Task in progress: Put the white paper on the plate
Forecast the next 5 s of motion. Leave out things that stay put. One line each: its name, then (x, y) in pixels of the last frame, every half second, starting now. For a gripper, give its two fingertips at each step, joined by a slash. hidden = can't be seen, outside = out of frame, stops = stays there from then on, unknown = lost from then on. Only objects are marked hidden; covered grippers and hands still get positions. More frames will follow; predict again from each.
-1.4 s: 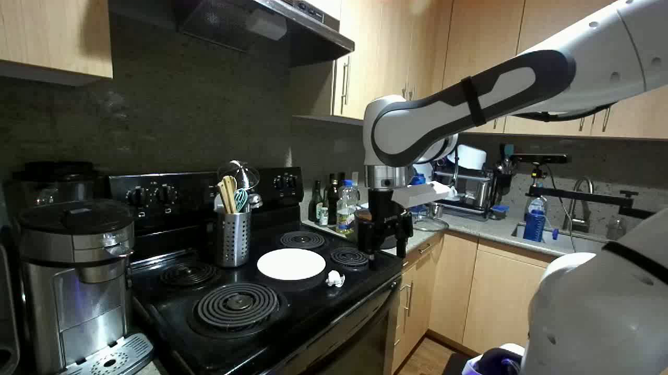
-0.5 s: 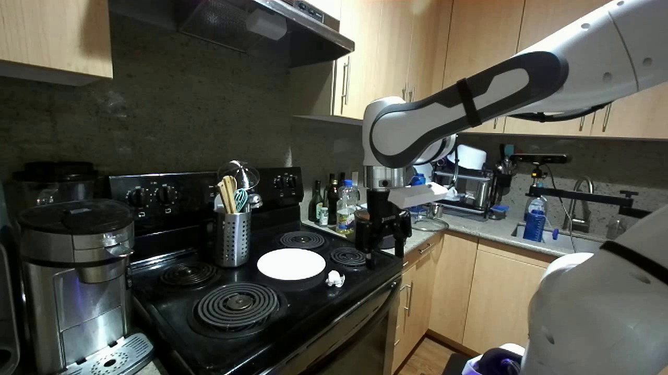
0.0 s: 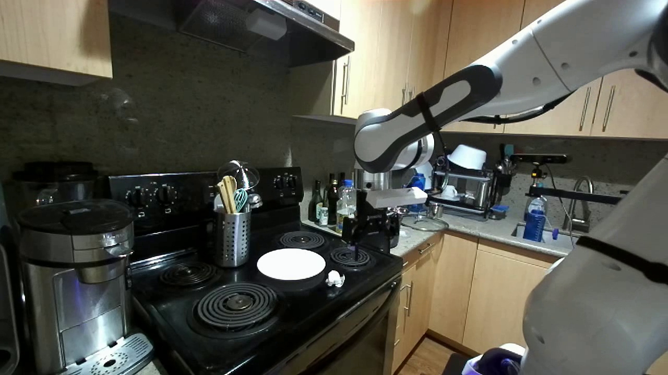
gripper: (384, 253)/(356, 259) (378, 254)/(349, 258) (376, 255)/(347, 259) (362, 259)/(335, 264) (351, 268)/(325, 275) (347, 273)/(321, 279) (341, 276)/(316, 282) (343, 276)/(318, 281) (346, 278)/(324, 283) stops

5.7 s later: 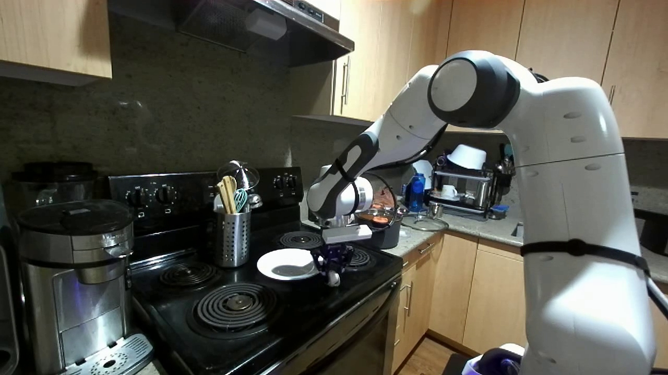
crumpled white paper: (333, 278) (328, 276) (325, 271) (319, 258) (311, 245) (302, 250) (292, 261) (290, 261) stops
gripper: (339, 278)/(327, 281) (332, 273)/(325, 274) (332, 271)/(324, 272) (323, 255)/(317, 256) (316, 240)/(308, 240) (307, 241)/(300, 241) (302, 238)/(295, 238) (302, 238)/(294, 238) (301, 233)/(296, 233) (310, 233)/(305, 234) (331, 229)/(312, 234)

